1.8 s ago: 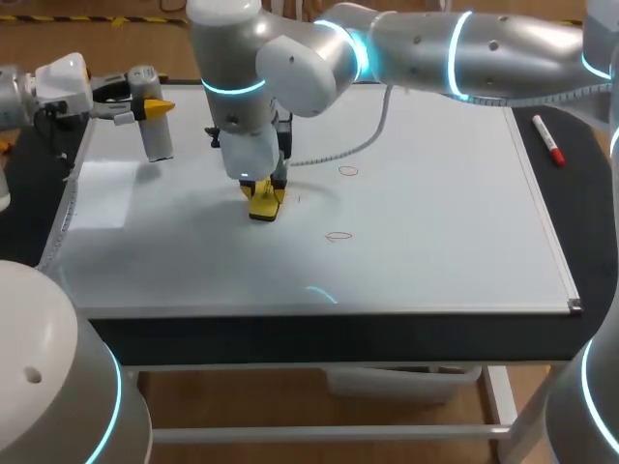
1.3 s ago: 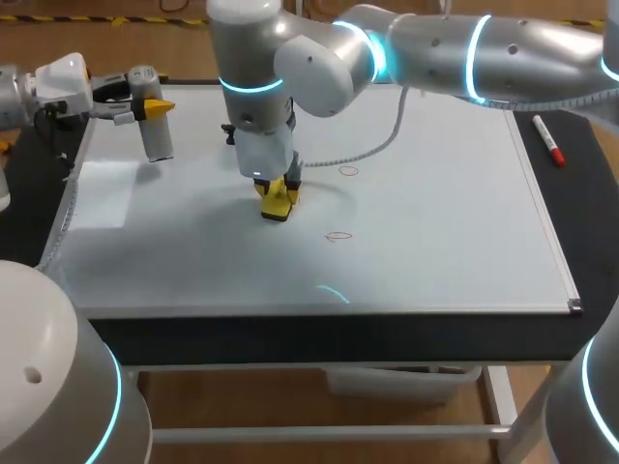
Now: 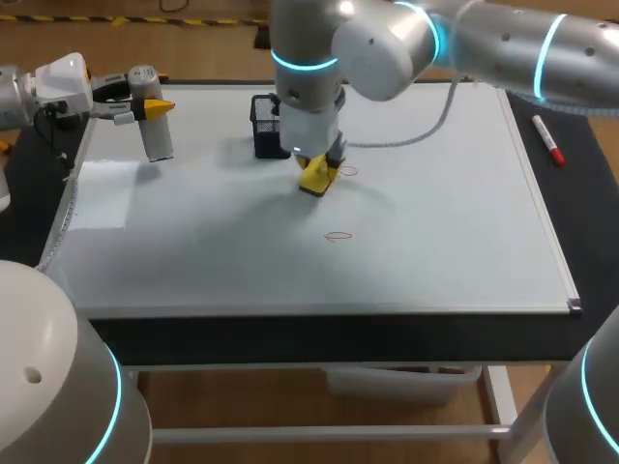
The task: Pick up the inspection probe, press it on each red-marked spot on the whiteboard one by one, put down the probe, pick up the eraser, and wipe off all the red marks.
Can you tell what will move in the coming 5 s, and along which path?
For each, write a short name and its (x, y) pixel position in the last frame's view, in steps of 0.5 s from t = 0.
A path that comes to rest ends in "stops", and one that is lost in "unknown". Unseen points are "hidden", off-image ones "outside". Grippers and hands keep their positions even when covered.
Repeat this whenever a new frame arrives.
yellow whiteboard eraser: (322, 173) (384, 162) (439, 160) (462, 160) (470, 160) stops
gray inspection probe: (152, 114) (152, 114) (152, 114) (152, 114) (152, 114) (160, 116) (185, 123) (229, 135) (272, 138) (303, 136) (328, 133)
robot's left gripper: (162, 89) (162, 89) (162, 89) (162, 89) (162, 89) (163, 90) (195, 99) (244, 115) (287, 118) (323, 120) (345, 114)
robot's right gripper: (322, 171) (383, 159) (442, 158) (467, 160) stops

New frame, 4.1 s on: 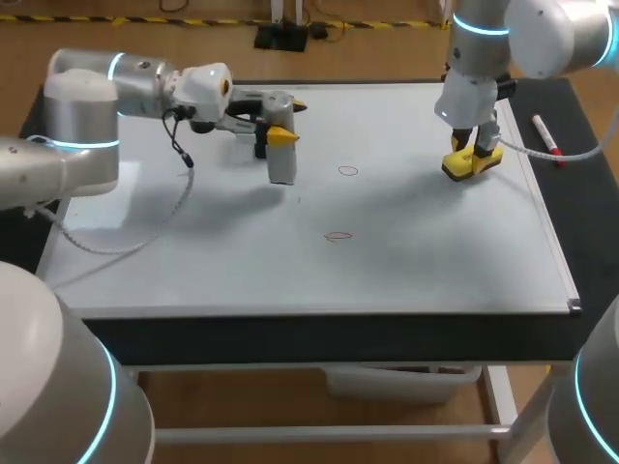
gray inspection probe: (280, 138) (309, 135) (331, 133) (342, 132) (349, 133) (349, 133) (349, 133) (349, 133) (330, 130) (297, 130) (256, 132)
robot's left gripper: (294, 118) (330, 119) (348, 112) (360, 114) (365, 113) (365, 114) (365, 114) (366, 114) (360, 108) (312, 110) (252, 110)

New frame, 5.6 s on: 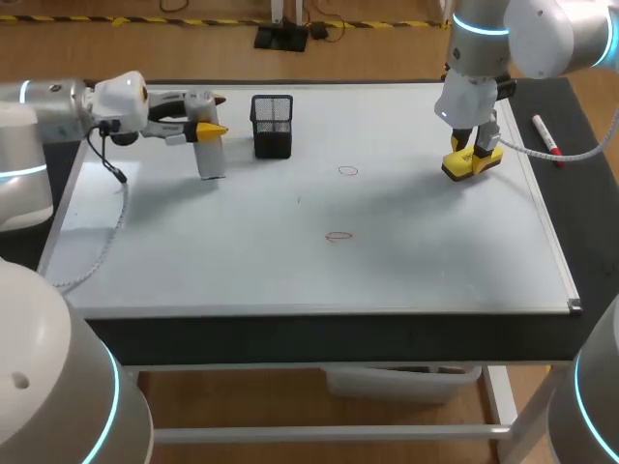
yellow whiteboard eraser: (472, 160) (469, 159) (426, 153) (373, 153) (349, 161) (330, 168) (332, 170) (338, 170) (352, 169) (366, 167) (399, 163)
robot's right gripper: (469, 160) (466, 158) (424, 152) (375, 151) (337, 159) (331, 167) (332, 170) (338, 171) (354, 170) (367, 168) (395, 151)

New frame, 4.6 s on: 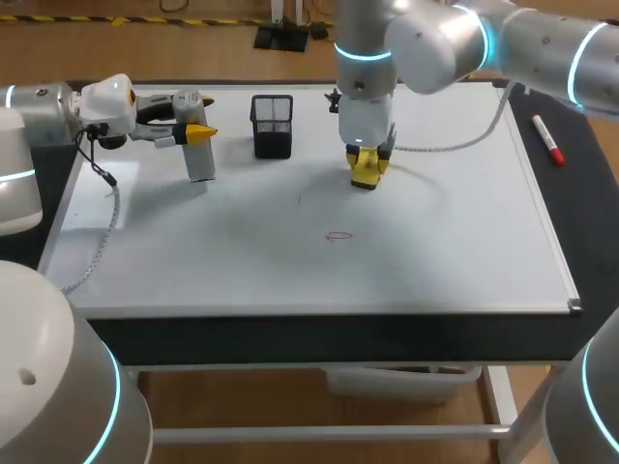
yellow whiteboard eraser: (368, 166) (407, 162) (445, 157) (469, 155) (473, 156) stops
gray inspection probe: (194, 136) (194, 136) (194, 136) (196, 137) (201, 140) (206, 142) (244, 162) (289, 183) (324, 195) (336, 195) (338, 194)
robot's left gripper: (206, 113) (206, 113) (206, 113) (206, 113) (206, 113) (218, 121) (256, 144) (310, 172) (340, 179) (352, 179) (355, 179)
robot's right gripper: (370, 166) (404, 151) (449, 148) (472, 157) stops

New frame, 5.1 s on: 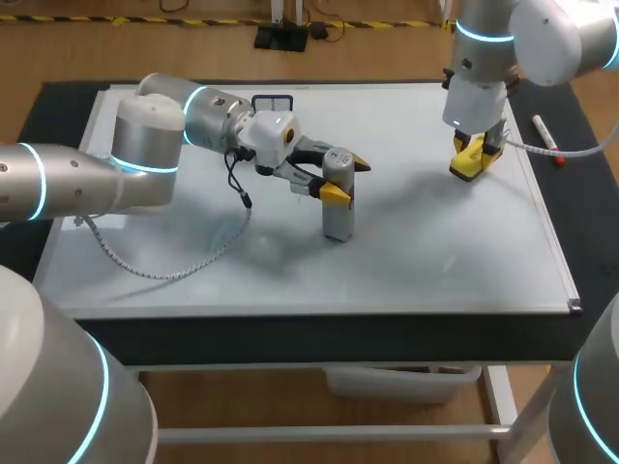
yellow whiteboard eraser: (476, 158) (476, 158) (476, 158) (476, 158) (476, 158) (469, 161) (432, 177) (385, 202) (340, 229) (326, 233) (325, 233)
gray inspection probe: (339, 194) (339, 194) (307, 162) (270, 155) (234, 149) (205, 143) stops
robot's left gripper: (355, 179) (355, 179) (324, 146) (264, 126) (229, 121) (217, 121) stops
robot's right gripper: (475, 158) (475, 158) (475, 158) (475, 158) (475, 158) (475, 158) (436, 176) (390, 202) (341, 232) (328, 236) (327, 236)

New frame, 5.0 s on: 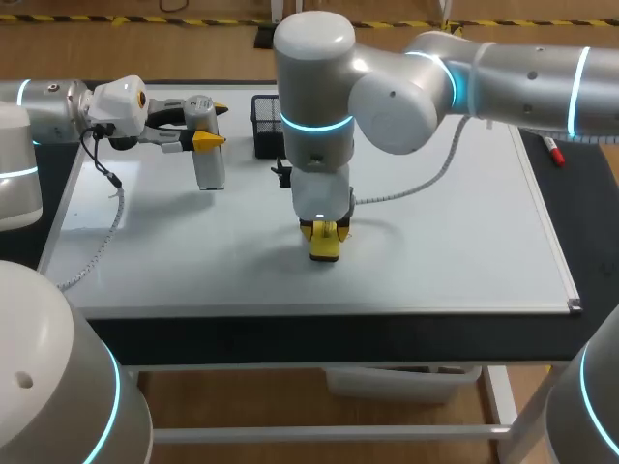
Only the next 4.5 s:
yellow whiteboard eraser: (325, 233) (328, 236) (348, 234) (365, 232) (371, 221) (373, 214) (374, 196) (374, 163) (371, 142) (368, 122)
robot's right gripper: (327, 236) (329, 239) (348, 236) (370, 235) (374, 220) (374, 219) (374, 199) (375, 164) (374, 139) (369, 123)

